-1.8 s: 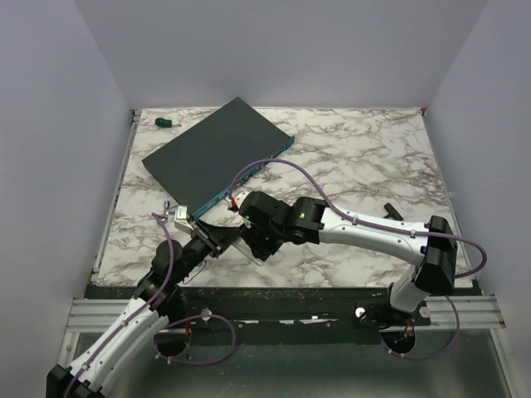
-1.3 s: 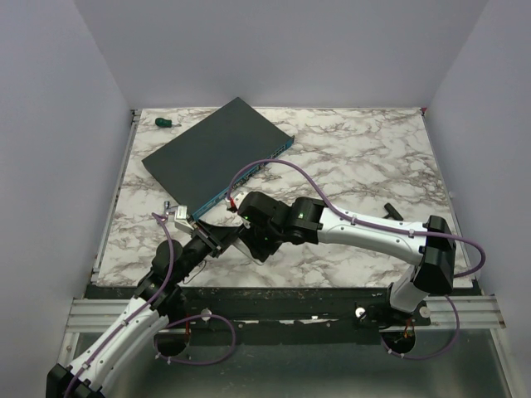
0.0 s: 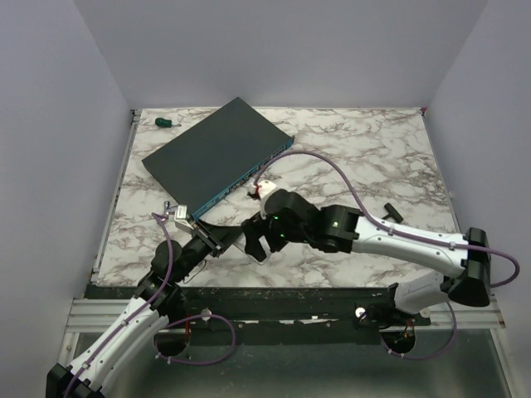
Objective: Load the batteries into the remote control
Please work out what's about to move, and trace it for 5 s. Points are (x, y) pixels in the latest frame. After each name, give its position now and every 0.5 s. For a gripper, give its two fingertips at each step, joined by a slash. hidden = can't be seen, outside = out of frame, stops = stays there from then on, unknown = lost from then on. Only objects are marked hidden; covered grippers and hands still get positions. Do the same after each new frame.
robot's right gripper: (247, 249)/(267, 232) (268, 246)/(285, 245) (265, 234)/(275, 237) (262, 237)/(272, 241) (259, 239)/(265, 242) (258, 242)/(263, 245) (259, 244)/(262, 245) (256, 244)/(265, 247) (258, 239)/(269, 239) (251, 245)/(261, 244) (252, 243)/(258, 243)

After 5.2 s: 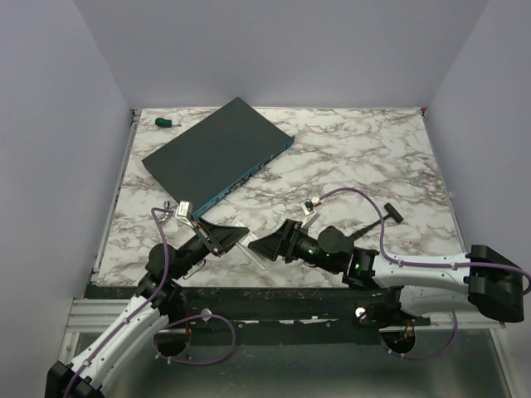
white remote control: (252, 246) (255, 248) (256, 249) (257, 251) (262, 248) (279, 232) hidden hidden hidden hidden (305, 243)
robot's left gripper: (247, 228)/(247, 227) (251, 230)/(251, 229) (256, 231)/(256, 231) (257, 233)/(257, 233) (257, 232)/(256, 233) (241, 225)/(251, 226) (223, 231)/(241, 230) (216, 232)/(236, 232) (213, 232)/(234, 230) (211, 233)/(232, 230) (204, 230)/(227, 228)
robot's right gripper: (250, 244)/(261, 244) (254, 246)/(264, 243) (250, 255)/(257, 250) (254, 261)/(260, 255) (255, 259)/(258, 256) (283, 237)/(290, 236) (307, 241)/(315, 239) (308, 244)/(315, 241) (301, 246)/(317, 238) (276, 243)/(301, 234) (313, 210)/(337, 211)

